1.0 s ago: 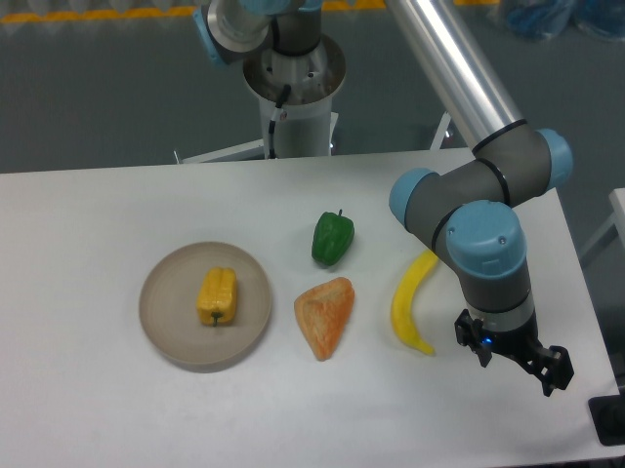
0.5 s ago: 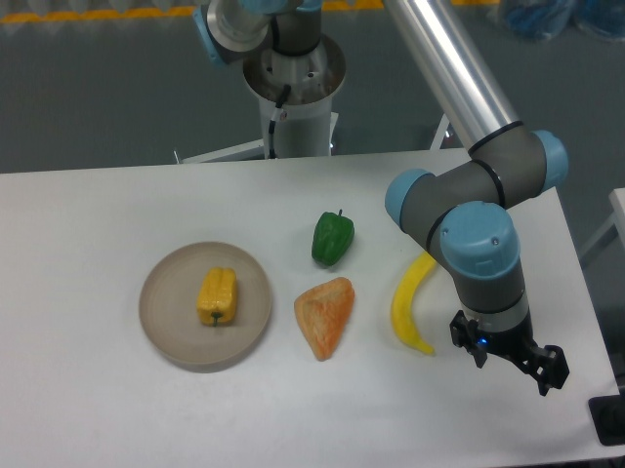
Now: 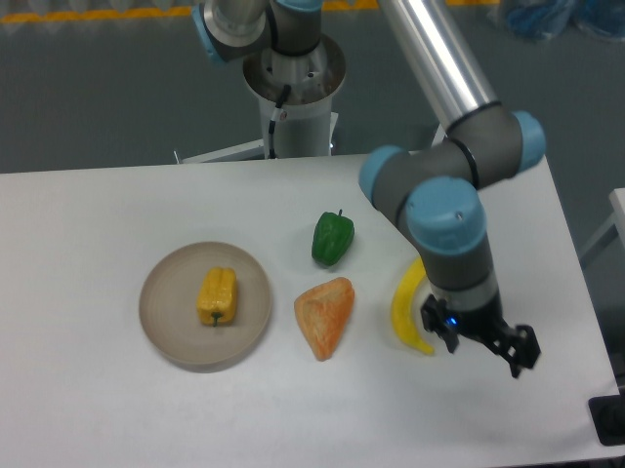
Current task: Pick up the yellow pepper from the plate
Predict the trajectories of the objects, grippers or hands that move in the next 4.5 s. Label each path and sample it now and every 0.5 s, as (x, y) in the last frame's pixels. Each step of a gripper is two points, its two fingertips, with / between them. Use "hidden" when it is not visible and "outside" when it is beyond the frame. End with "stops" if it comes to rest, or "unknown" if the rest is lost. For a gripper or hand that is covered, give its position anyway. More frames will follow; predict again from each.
yellow bell pepper: (217, 295) (217, 295) (217, 295) (217, 295) (217, 295) (217, 295) (216, 297) (227, 298) (313, 283) (386, 267)
gripper: (516, 374)/(457, 351) (424, 282)/(364, 274) (308, 277)/(252, 270) (256, 286)/(204, 276) (242, 288)/(192, 277) (241, 292)/(191, 280) (236, 296)/(203, 288) (229, 295)/(209, 291) (327, 282)/(306, 277) (417, 266)/(396, 259)

